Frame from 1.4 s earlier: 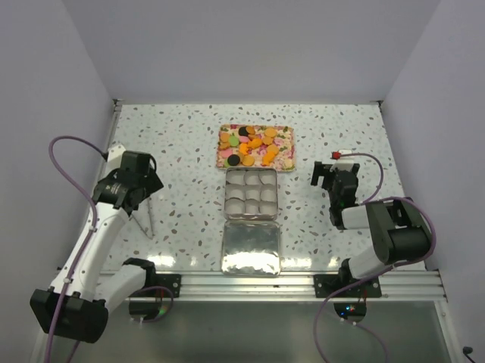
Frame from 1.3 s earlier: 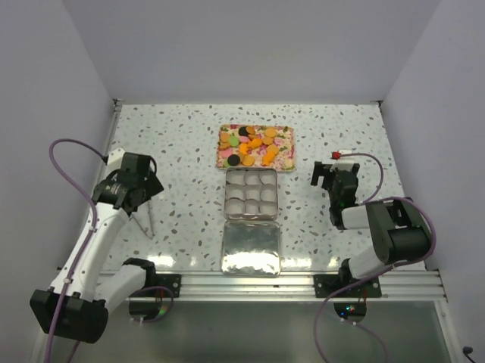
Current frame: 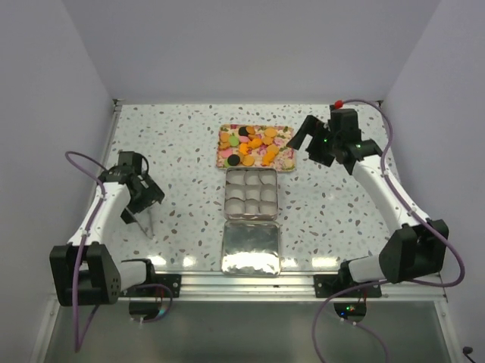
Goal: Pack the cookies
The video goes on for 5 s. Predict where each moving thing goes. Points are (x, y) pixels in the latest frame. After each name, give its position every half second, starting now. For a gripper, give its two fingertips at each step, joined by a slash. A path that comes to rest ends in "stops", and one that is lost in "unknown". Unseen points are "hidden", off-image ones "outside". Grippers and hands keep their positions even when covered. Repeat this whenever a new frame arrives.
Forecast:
metal tongs: (142, 214) (142, 214) (143, 213) (142, 208) (138, 176) (158, 147) (197, 130) (217, 146) (229, 158) stops
robot's left gripper: (136, 220)/(158, 203) (124, 221)/(148, 205) (130, 221)/(153, 208) (136, 212)/(147, 206) (130, 191)/(138, 187) (157, 154)/(165, 150) (192, 137)/(203, 135) (213, 154)/(226, 154) (218, 160)/(231, 163) (225, 160)/(237, 163) (225, 163)/(237, 167)
robot's right gripper: (288, 144)/(310, 156) (289, 143)/(311, 153) (287, 148)/(310, 157) (290, 145)/(314, 153) (279, 142)/(301, 149) (224, 149)/(240, 152) (236, 155)/(257, 155) (269, 176)/(292, 174) (275, 182)/(301, 180) stops

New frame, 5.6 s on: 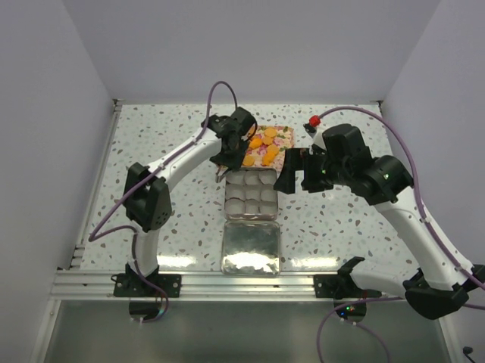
metal tongs: (230, 162) (231, 166) (230, 156) (209, 178) (219, 182) (221, 175) (221, 165) (221, 157) (225, 160) (227, 161) (229, 150)
orange swirl cookie: hidden hidden hidden (224, 160) (235, 166) (236, 172) (236, 175) stops
robot's left gripper: (221, 165)/(234, 170) (227, 169)/(233, 172) (226, 159)/(231, 161) (204, 178)/(210, 180) (216, 184)/(221, 186) (216, 183)/(226, 186) (219, 158)/(231, 161) (207, 162)/(221, 166) (212, 166)/(226, 170) (215, 171)/(225, 174) (221, 149)/(230, 152)
robot's right gripper: (275, 186)/(301, 183) (275, 186)/(301, 183) (275, 186)/(301, 182) (272, 188)/(298, 184) (273, 192)/(297, 190) stops

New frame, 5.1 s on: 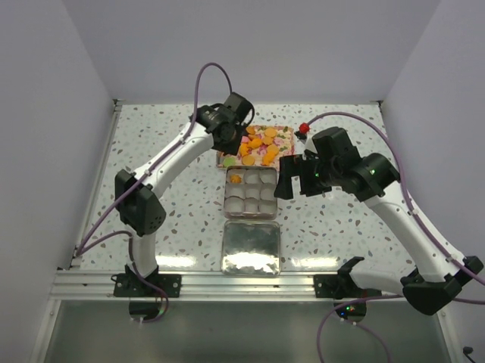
metal tongs: (230, 147) (237, 171) (241, 178) (242, 173) (240, 153) (238, 153) (237, 151) (237, 152) (234, 149) (230, 143) (229, 147)
robot's left gripper: (222, 150)/(232, 153) (228, 173)/(238, 178) (232, 177)/(244, 183) (232, 172)/(247, 179) (226, 152)/(241, 157) (227, 159)/(240, 164) (229, 158)/(241, 163) (230, 158)/(238, 161) (228, 151)/(235, 154) (220, 151)/(232, 156) (214, 151)/(227, 156)

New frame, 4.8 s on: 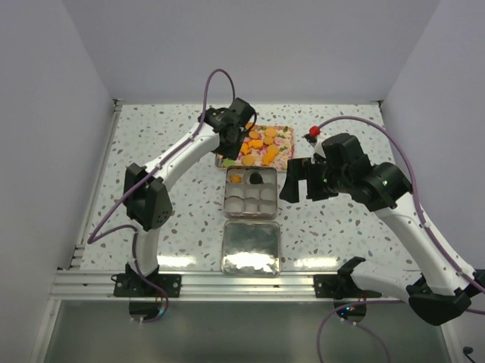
metal tongs: (230, 147) (228, 148) (227, 149) (226, 148) (227, 142) (232, 151) (243, 173) (249, 178) (252, 175) (246, 155) (231, 147)
robot's left gripper: (216, 152)/(229, 157) (214, 153)/(226, 158) (214, 152)/(225, 157) (217, 152)/(223, 155) (218, 144)/(224, 146) (231, 157)/(237, 160) (241, 176)/(247, 180) (247, 180)/(253, 183) (246, 176)/(256, 182) (238, 153)/(249, 158) (220, 153)/(231, 157)
robot's right gripper: (281, 195)/(307, 191) (280, 195)/(307, 191) (280, 195)/(306, 191) (279, 194)/(306, 191) (279, 194)/(305, 190) (282, 195)/(308, 192) (289, 197)/(316, 197) (290, 198)/(317, 198) (292, 198)/(319, 199) (296, 199)/(324, 200) (291, 202)/(318, 200)

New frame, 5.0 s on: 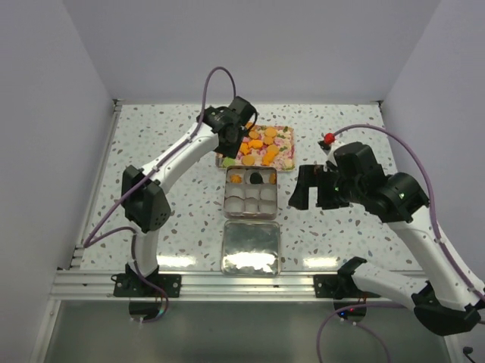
metal tongs: (230, 147) (227, 149) (227, 155) (225, 162) (223, 170) (221, 179) (218, 188) (219, 198) (221, 191) (224, 180) (219, 153)
pink round cookie: hidden hidden hidden hidden hidden hidden (238, 177) (236, 192) stops
robot's left gripper: (218, 152)/(229, 156) (215, 153)/(226, 158) (215, 159)/(227, 165) (215, 161)/(224, 166) (216, 154)/(225, 157) (212, 160)/(220, 164) (212, 189)/(219, 194) (211, 197)/(220, 202) (211, 191)/(222, 197) (214, 175)/(227, 182) (207, 153)/(220, 159)
robot's right gripper: (290, 201)/(317, 199) (286, 200)/(314, 199) (288, 201)/(316, 200) (287, 198)/(314, 198) (283, 195)/(310, 196) (275, 193)/(302, 194) (273, 195)/(299, 196) stops

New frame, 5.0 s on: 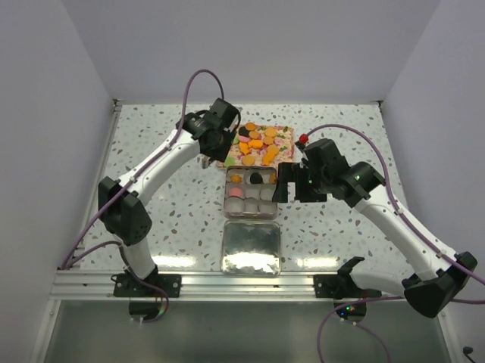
metal tongs: (219, 151) (221, 148) (229, 144) (228, 141) (226, 135) (225, 136) (226, 139) (225, 139) (223, 136) (214, 140) (223, 184)
orange round cookie: hidden hidden hidden hidden hidden hidden hidden hidden hidden (232, 124) (250, 172)
robot's left gripper: (208, 153)/(220, 158) (211, 152)/(223, 156) (220, 147)/(230, 151) (222, 148)/(233, 151) (213, 141)/(225, 145) (216, 140)/(227, 144) (217, 142)/(227, 145) (219, 142)/(225, 144) (219, 139)/(224, 141) (207, 141)/(213, 143) (218, 188)/(224, 191)
robot's right gripper: (273, 199)/(300, 198) (274, 198)/(301, 196) (273, 195)/(300, 193) (273, 194)/(300, 192) (273, 194)/(300, 192) (275, 195)/(302, 192) (275, 195)/(302, 192) (275, 195)/(302, 192) (276, 194)/(303, 191) (274, 194)/(301, 191) (278, 191)/(305, 189)

